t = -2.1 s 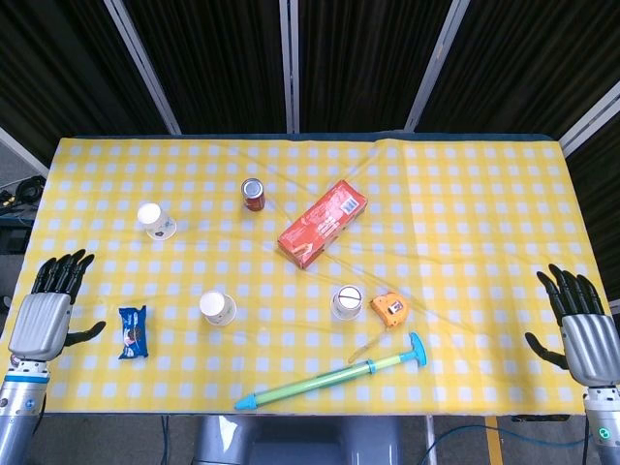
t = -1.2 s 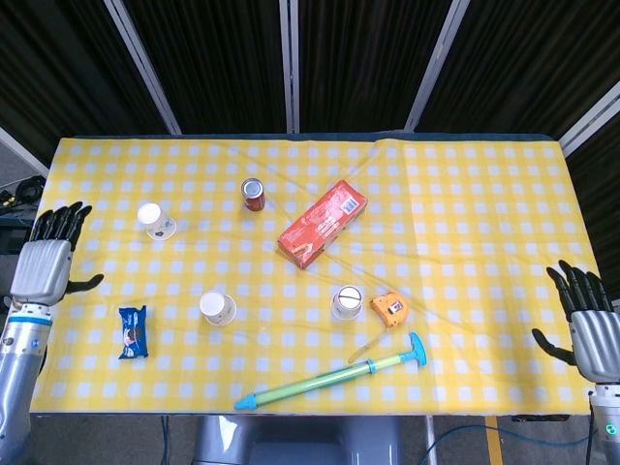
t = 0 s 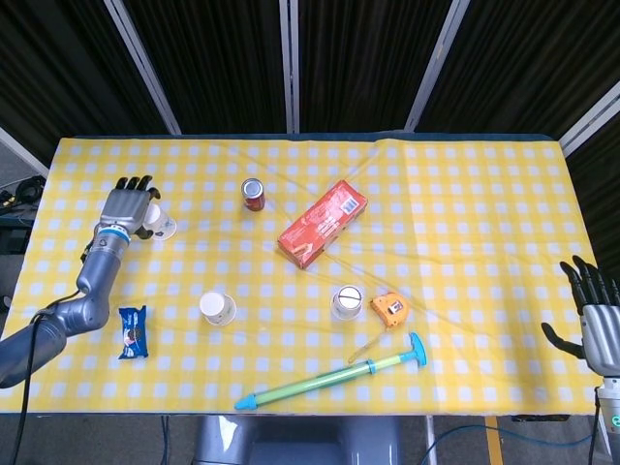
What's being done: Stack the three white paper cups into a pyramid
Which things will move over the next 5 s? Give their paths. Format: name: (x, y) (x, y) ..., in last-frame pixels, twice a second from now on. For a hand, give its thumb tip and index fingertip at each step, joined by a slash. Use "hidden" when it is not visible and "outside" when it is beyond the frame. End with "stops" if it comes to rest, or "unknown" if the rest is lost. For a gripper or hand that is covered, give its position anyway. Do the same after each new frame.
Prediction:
white paper cup with blue print: (156, 221) (159, 223) (170, 243) (177, 292) (193, 308) stops
white paper cup: (218, 308) (218, 308) (218, 308) (220, 309) (227, 310) stops
left robot hand: (152, 233)/(159, 197) (153, 229)/(159, 205) (160, 250)/(171, 225) (165, 298)/(180, 275) (182, 314)/(199, 290) (186, 319)/(206, 280) (170, 326)/(187, 269) (128, 329)/(130, 268) (114, 323)/(112, 261) (109, 320)/(105, 258) (107, 318)/(101, 256)
right robot hand: (542, 324)/(561, 263) (543, 324)/(563, 261) (537, 330)/(555, 267) (527, 338)/(541, 276) (530, 339)/(547, 277) (529, 340)/(546, 277) (527, 340)/(540, 277) (513, 339)/(522, 277) (468, 335)/(464, 273) (406, 331)/(389, 275) (380, 326)/(364, 278)

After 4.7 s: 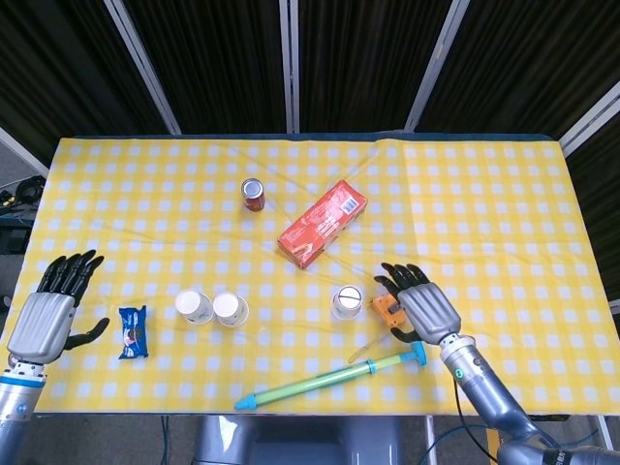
white paper cup with black line: (347, 302) (347, 302) (347, 305) (342, 308) (323, 307) (296, 304) (298, 299) stops
left robot hand: (108, 319)/(103, 257) (106, 317)/(101, 255) (105, 316)/(99, 254) (103, 314)/(97, 252) (100, 312)/(92, 250) (96, 310)/(87, 247) (98, 310)/(89, 248) (103, 312)/(96, 250) (136, 298)/(138, 237) (184, 278)/(197, 227) (250, 279)/(271, 246)
right robot hand: (391, 329)/(374, 277) (373, 324)/(357, 279) (362, 320)/(349, 285) (354, 319)/(344, 291) (335, 317)/(324, 291) (307, 313)/(296, 287) (307, 310)/(291, 274) (350, 306)/(333, 258) (442, 315)/(439, 261) (526, 324)/(538, 267) (538, 319)/(556, 261)

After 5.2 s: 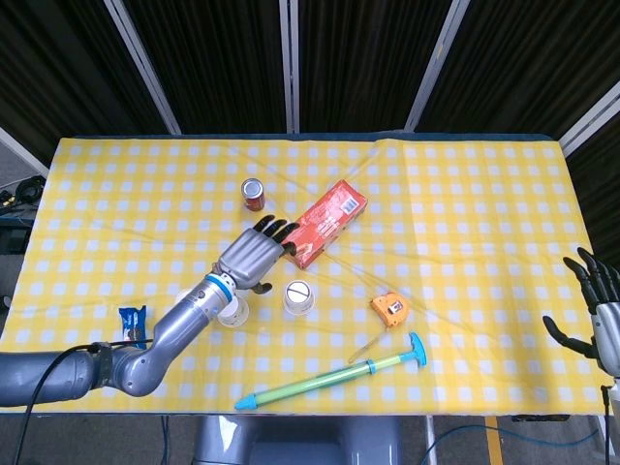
white paper cup with black line: (299, 297) (299, 297) (298, 296) (294, 292) (274, 266) (218, 288) (207, 294) (203, 297) (207, 301) stops
left robot hand: (271, 286)/(294, 254) (282, 303)/(309, 271) (286, 303)/(311, 272) (283, 298)/(307, 270) (257, 278)/(278, 251) (198, 300)/(218, 272) (190, 306)/(209, 279) (187, 308)/(206, 282) (191, 310)/(211, 284) (190, 307)/(225, 252) (144, 307)/(155, 241)
right robot hand: (543, 317)/(564, 258) (547, 314)/(572, 255) (552, 312)/(578, 253) (553, 312)/(580, 253) (550, 316)/(575, 257) (537, 325)/(557, 267) (536, 330)/(557, 270) (541, 330)/(564, 270) (542, 330)/(568, 270) (542, 331)/(568, 270) (539, 330)/(559, 270)

